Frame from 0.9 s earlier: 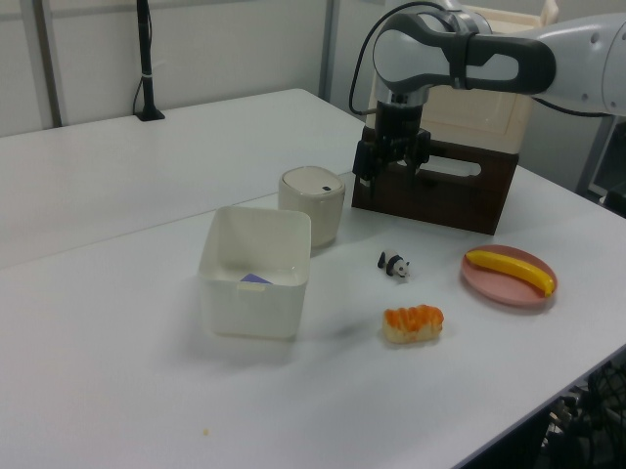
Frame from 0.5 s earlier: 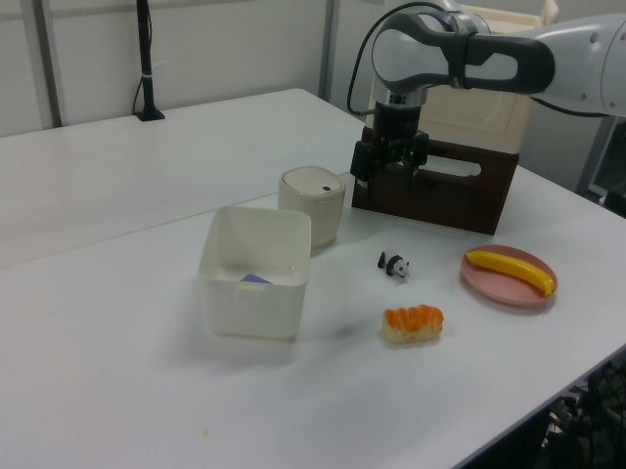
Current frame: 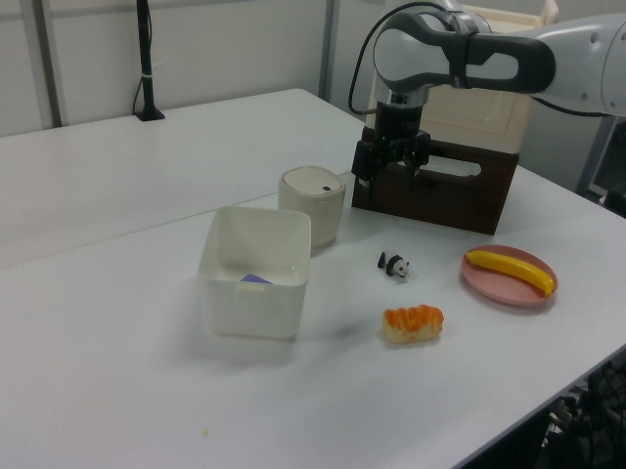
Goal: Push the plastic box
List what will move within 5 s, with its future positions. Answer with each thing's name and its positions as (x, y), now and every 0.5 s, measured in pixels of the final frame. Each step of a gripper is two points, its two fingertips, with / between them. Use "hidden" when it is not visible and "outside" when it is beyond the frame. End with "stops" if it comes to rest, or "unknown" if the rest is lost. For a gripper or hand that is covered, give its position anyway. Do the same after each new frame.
white plastic box: (255, 273) (255, 273) (255, 273) (255, 273) (255, 273) (255, 273) (252, 272) (237, 271) (231, 269) stops
gripper: (406, 188)/(368, 197) (406, 188)/(369, 197) (410, 187)/(372, 195) (409, 185)/(371, 194) (387, 193)/(352, 204) (353, 207)/(342, 225) (333, 231)/(328, 254) (303, 248)/(296, 274) (295, 240)/(290, 269) (345, 210)/(327, 232) (393, 175)/(358, 187)

